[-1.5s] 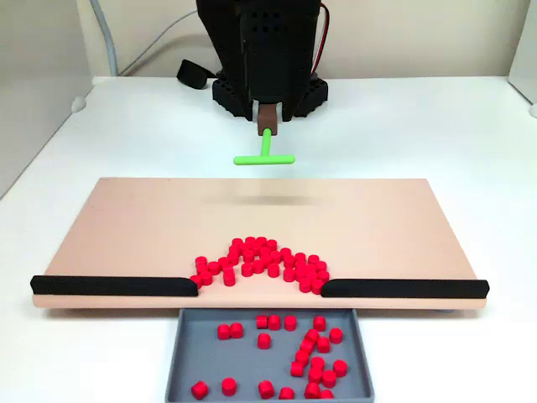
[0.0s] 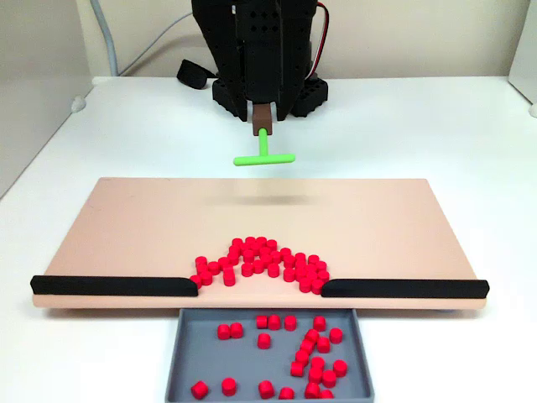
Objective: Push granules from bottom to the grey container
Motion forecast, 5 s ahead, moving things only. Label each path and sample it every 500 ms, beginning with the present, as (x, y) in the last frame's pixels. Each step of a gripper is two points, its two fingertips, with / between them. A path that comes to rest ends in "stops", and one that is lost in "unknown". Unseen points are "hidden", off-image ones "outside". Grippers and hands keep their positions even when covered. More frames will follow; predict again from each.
green T-shaped pusher with brown handle: (263, 138) (263, 138) (263, 138) (265, 133) (267, 141) (262, 168) (256, 187) (252, 202) (253, 215) (253, 228) (253, 244)
pile of red granules: (256, 259) (256, 259) (256, 259) (256, 259) (256, 259) (256, 259) (256, 259) (256, 262) (256, 268) (255, 274) (255, 295)
gripper: (270, 122)/(257, 122) (270, 122)/(258, 122) (270, 122)/(256, 122) (270, 115)/(256, 116) (271, 117)/(258, 117) (270, 151)/(257, 151) (264, 177)/(251, 177) (261, 190)/(248, 190) (262, 206)/(249, 206) (266, 223)/(253, 223) (264, 238)/(251, 238)

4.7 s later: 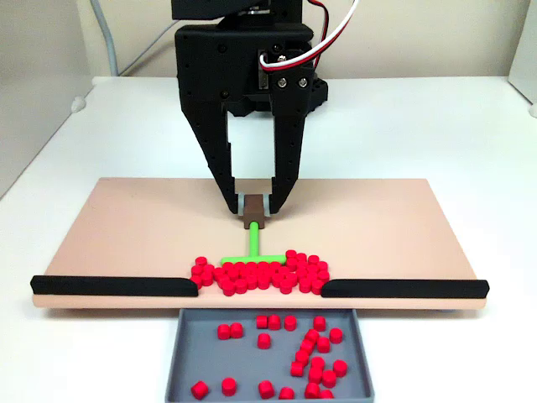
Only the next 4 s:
green T-shaped pusher with brown handle: (253, 233) (253, 255) (248, 262) (252, 225) (261, 160) (257, 140) (254, 141) (256, 145) (259, 142)
pile of red granules: (255, 276) (254, 321) (252, 348) stops
gripper: (265, 228)/(251, 227) (264, 249)/(250, 249) (258, 264)/(244, 263) (274, 219)/(260, 219) (279, 145)/(265, 144) (266, 124)/(254, 124) (260, 131)/(247, 131) (269, 132)/(256, 131) (268, 128)/(254, 128)

